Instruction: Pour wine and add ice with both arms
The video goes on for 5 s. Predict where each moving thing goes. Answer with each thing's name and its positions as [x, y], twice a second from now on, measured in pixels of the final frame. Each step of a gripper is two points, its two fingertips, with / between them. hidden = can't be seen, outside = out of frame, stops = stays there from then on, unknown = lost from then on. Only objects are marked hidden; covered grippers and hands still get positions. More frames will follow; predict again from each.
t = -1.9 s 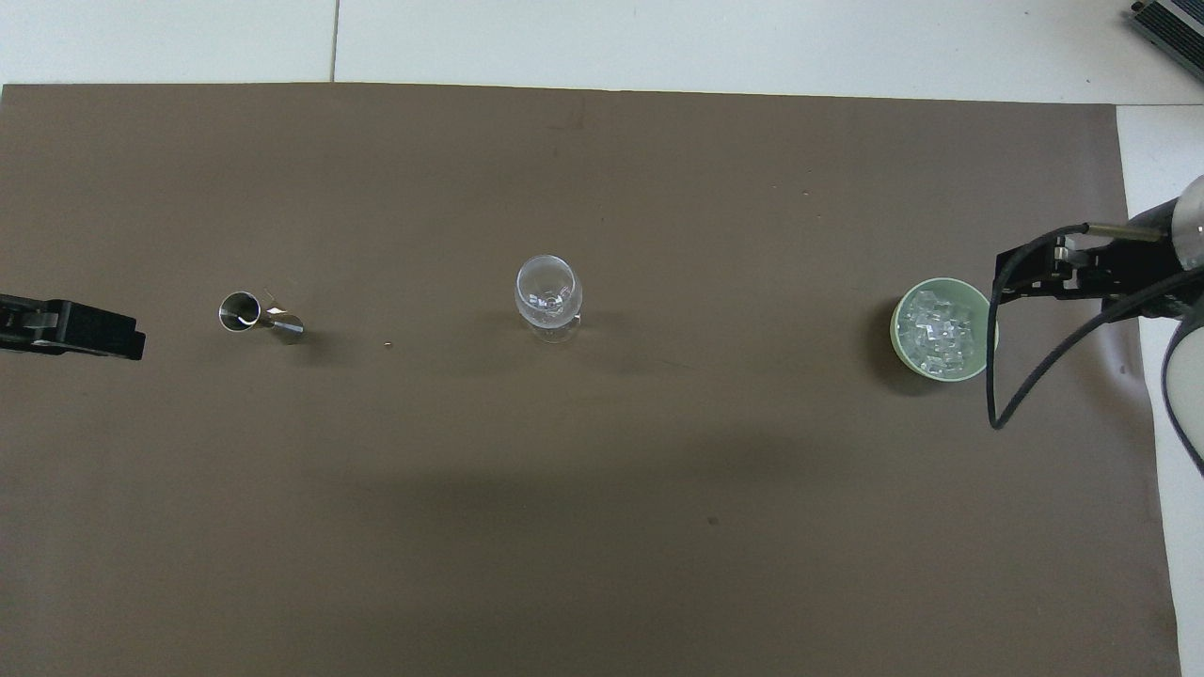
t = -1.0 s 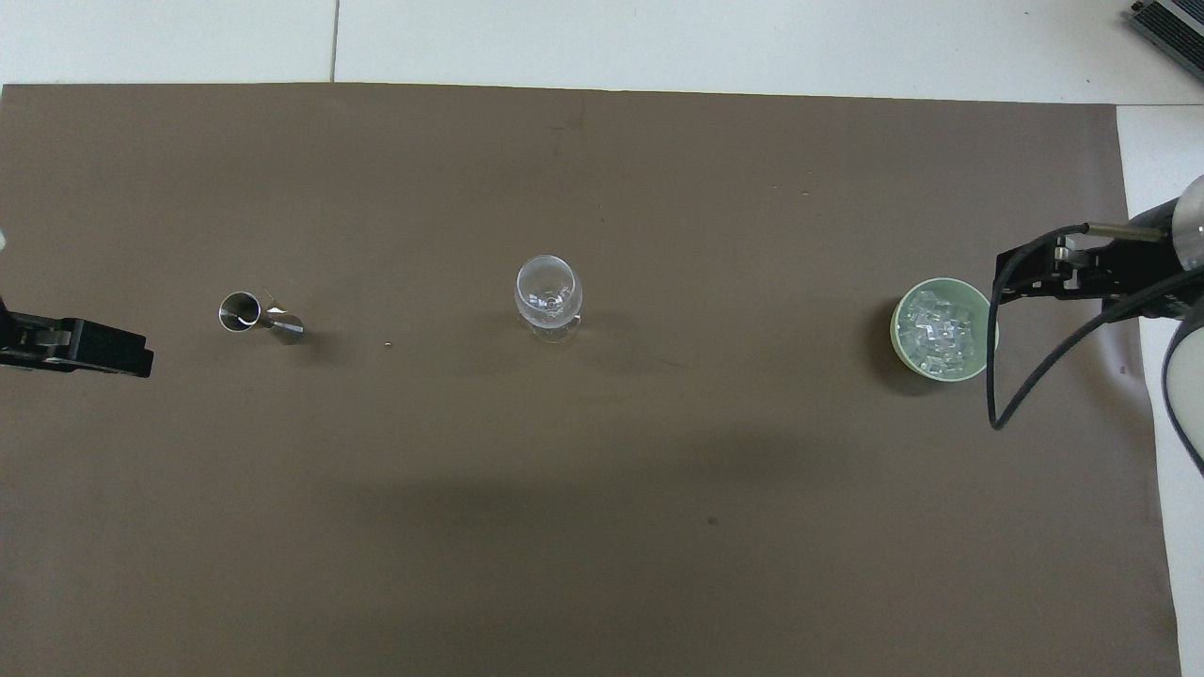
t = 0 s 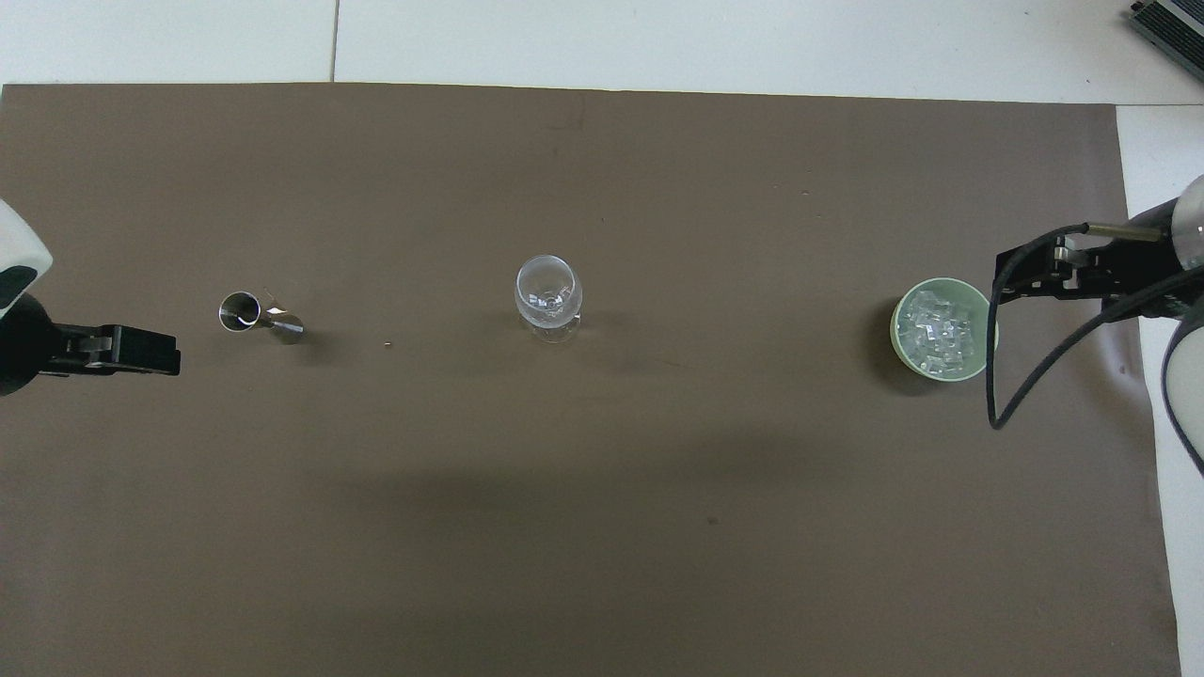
robot's left gripper: [186, 368]/[87, 378] [216, 374]/[137, 423] [180, 343]/[147, 425] [174, 334]/[179, 410] [189, 346]/[216, 410] [208, 350]/[245, 403] [227, 340]/[269, 390] [251, 323]/[296, 369] [251, 304]/[297, 349] [254, 300]/[295, 339] [264, 303]/[293, 329]

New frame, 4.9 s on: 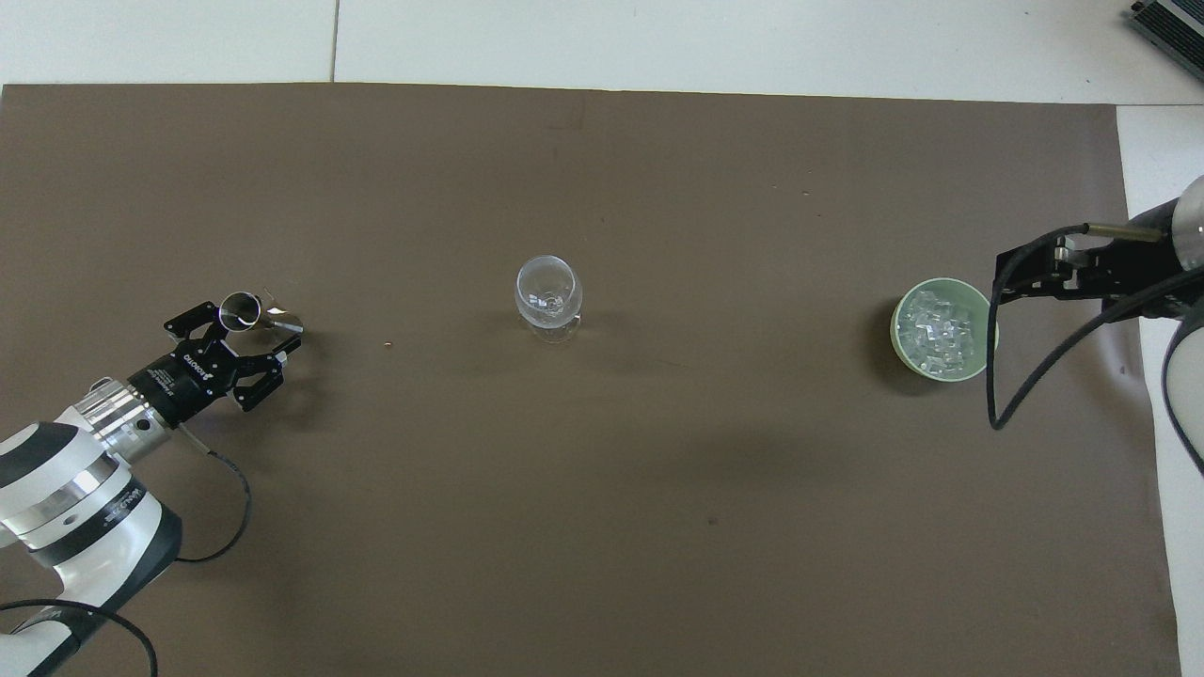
steel jigger: [260, 318] [260, 318] [260, 318] [260, 315] [265, 302] [290, 267] [318, 249] [395, 239] [441, 236] [475, 243] [502, 246]
robot's left gripper: [262, 302]/[293, 331] [269, 305]/[289, 324] [270, 308]/[284, 320] [272, 305]/[283, 315] [272, 294]/[284, 304] [306, 253]/[318, 264] [338, 231]/[351, 244] [405, 222]/[419, 236] [452, 227]/[465, 242] [487, 236]/[500, 252] [495, 232]/[506, 248]

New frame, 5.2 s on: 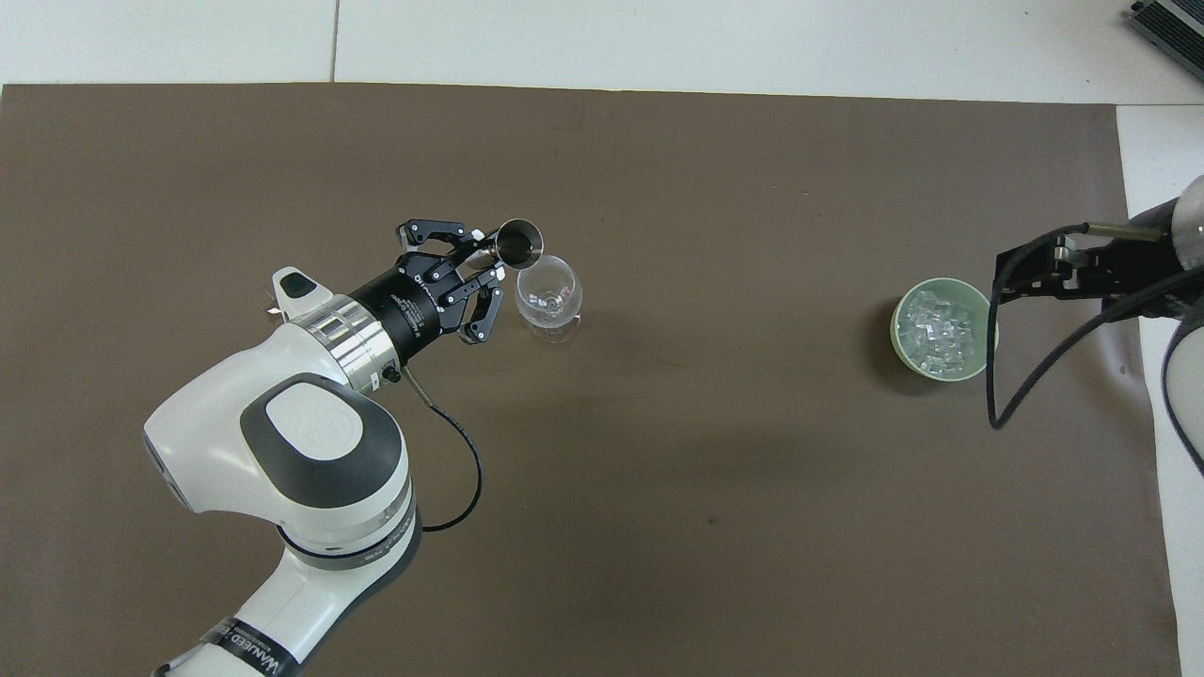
robot's left gripper: [497, 228]/[508, 245] [498, 228]/[507, 246] [510, 237]/[517, 254] [511, 234]/[517, 252] [510, 232]/[514, 249] [507, 215]/[510, 232] [507, 212]/[508, 229] [507, 212]/[507, 228] [507, 212]/[505, 227] [507, 211]/[504, 225] [510, 195]/[506, 209]

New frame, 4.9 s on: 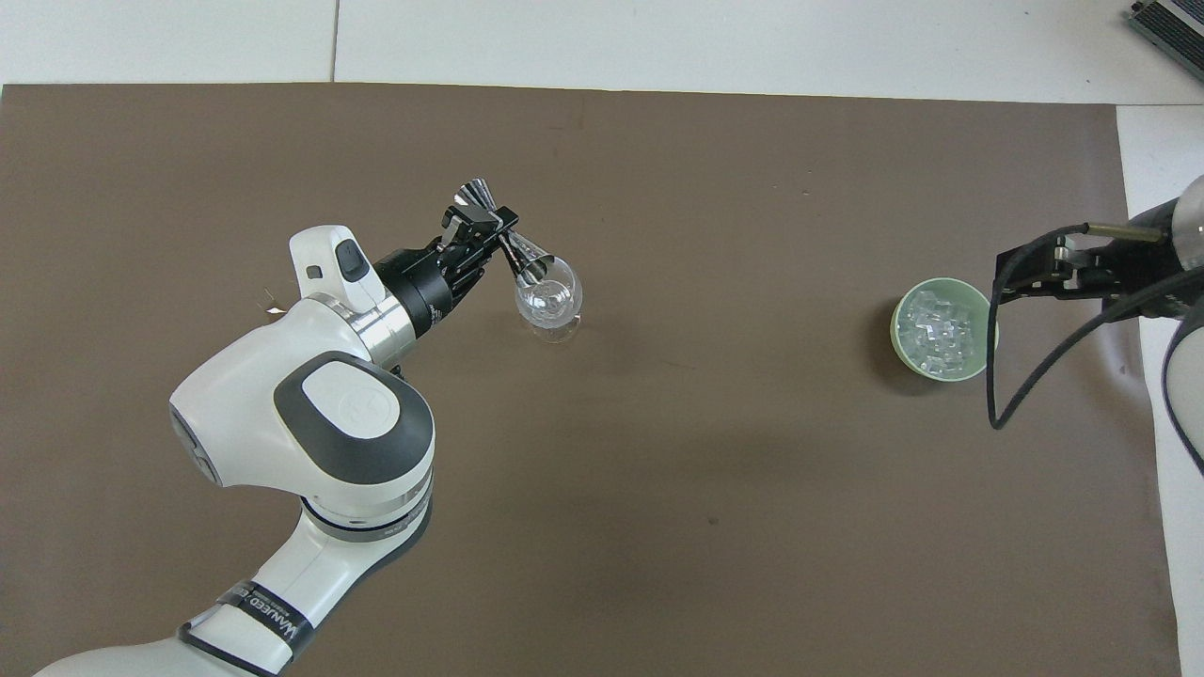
robot's right gripper: [1106, 307]/[1002, 291] [1106, 307]/[1002, 291] [1106, 321]/[1001, 305] [1096, 324]/[991, 310] [1072, 320]/[974, 310] [1037, 337]/[952, 327] [1049, 345]/[970, 337] [1025, 342]/[950, 336] [1001, 320]/[931, 318] [977, 329]/[927, 327] [956, 331]/[940, 331]

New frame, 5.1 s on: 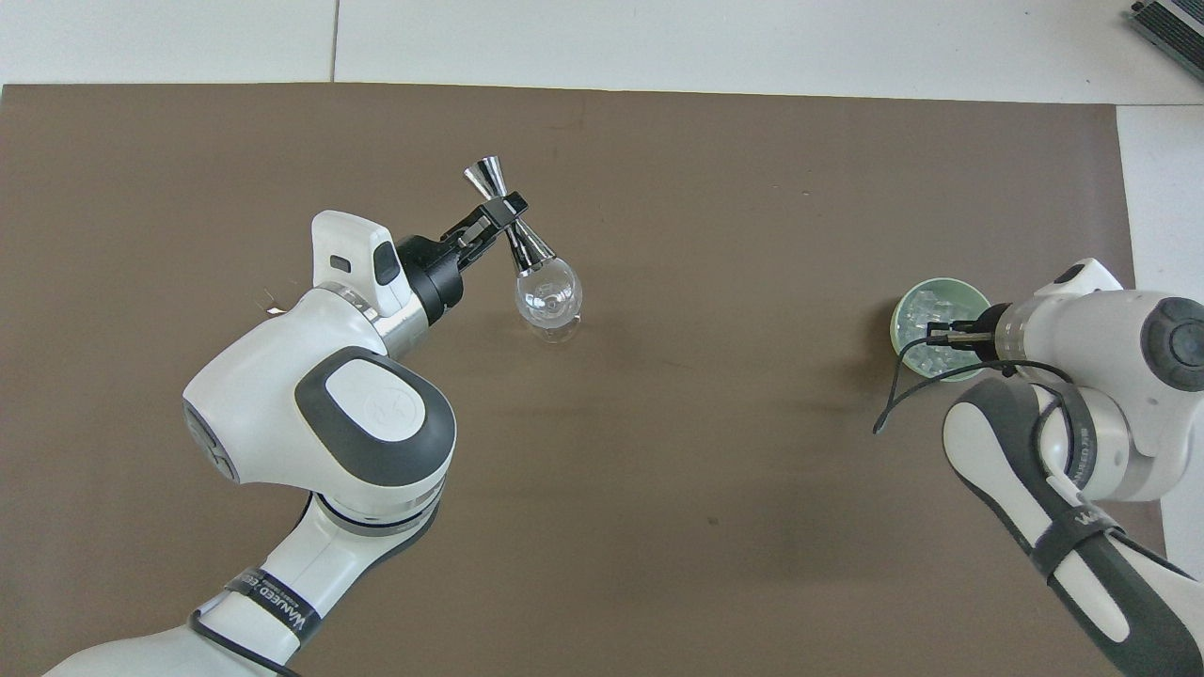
steel jigger: [510, 214] [510, 214] [496, 211] [470, 224] [413, 237] [346, 259] [297, 279] [279, 289] [270, 297] [264, 293] [262, 292]
clear ice cube: [933, 333] [945, 316] [981, 301] [1033, 337] [1032, 355] [990, 358] [813, 343] [719, 330] [626, 304] [591, 286] [566, 282]
robot's left gripper: [517, 196]/[508, 206] [515, 196]/[507, 206] [483, 183]/[480, 198] [456, 196]/[460, 214] [415, 214]/[423, 232] [352, 251]/[363, 267] [309, 274]/[319, 288] [289, 283]/[299, 294] [282, 291]/[291, 300] stops
robot's right gripper: [956, 331]/[940, 331] [977, 306]/[960, 305] [1036, 313]/[1016, 313] [1074, 345]/[1052, 343] [1050, 363]/[1027, 362] [1023, 365]/[1002, 363] [826, 347]/[810, 336] [737, 337]/[726, 321] [626, 312]/[620, 292] [586, 286]/[581, 266] [556, 307]/[550, 289]

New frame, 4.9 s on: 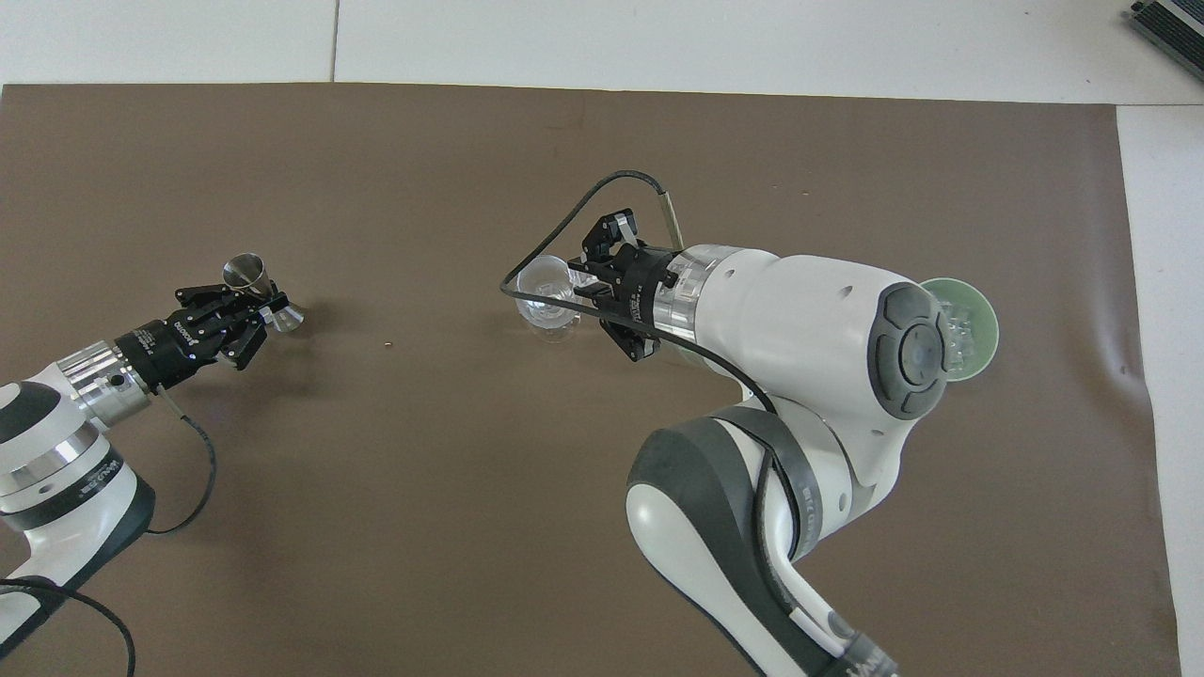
clear ice cube: [576, 280] [542, 288] [549, 299] stops
robot's left gripper: [274, 286]/[284, 296] [280, 284]/[289, 294] [280, 283]/[299, 304] [275, 280]/[300, 308] [258, 277]/[295, 324] [227, 279]/[255, 344] [154, 259]/[162, 336] [107, 250]/[98, 327] [80, 242]/[52, 317] [110, 240]/[55, 306] [134, 238]/[60, 294]
robot's right gripper: [557, 307]/[552, 288] [561, 319]/[546, 269] [603, 326]/[570, 248] [786, 380]/[721, 312] [921, 375]/[827, 348] [1076, 334]/[973, 315] [1194, 312]/[1077, 286] outside/[1124, 273] outside/[1144, 280] outside/[1139, 288] outside/[1139, 298]

